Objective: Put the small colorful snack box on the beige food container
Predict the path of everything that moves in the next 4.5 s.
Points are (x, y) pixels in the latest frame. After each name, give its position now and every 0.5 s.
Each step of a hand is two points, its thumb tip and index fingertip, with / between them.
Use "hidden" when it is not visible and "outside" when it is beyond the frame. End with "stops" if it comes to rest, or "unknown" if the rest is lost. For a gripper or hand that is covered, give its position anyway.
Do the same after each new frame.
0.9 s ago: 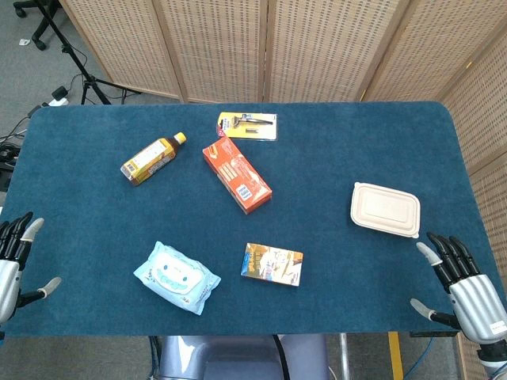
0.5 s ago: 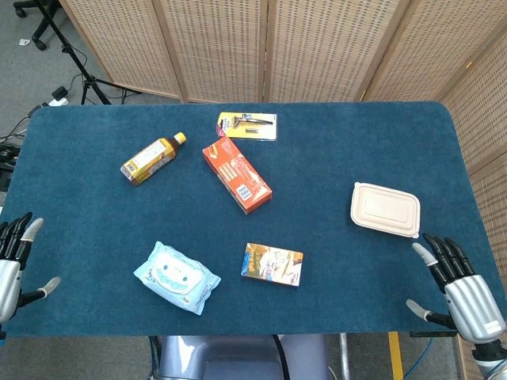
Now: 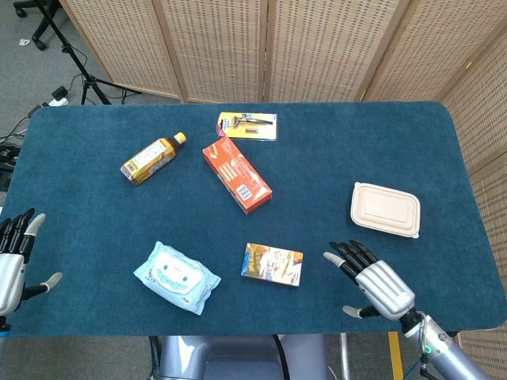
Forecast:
small colorful snack box: (272, 264) (272, 264) (272, 264) (269, 265) (283, 212) (340, 161) (384, 156) (391, 168) (396, 176) (396, 176)
left robot hand: (61, 275)/(44, 215) (60, 271)/(43, 211) (58, 269)/(40, 209) (54, 266)/(33, 207) (56, 263)/(36, 205) (64, 260)/(46, 202) (69, 260)/(54, 203) stops
right robot hand: (344, 308)/(325, 254) (307, 299)/(287, 248) (282, 295)/(260, 248) (268, 286)/(258, 248) (280, 232)/(278, 193) (335, 179)/(338, 144) (378, 173)/(380, 141) (387, 185)/(386, 153) (402, 180)/(394, 142) (398, 181)/(390, 137)

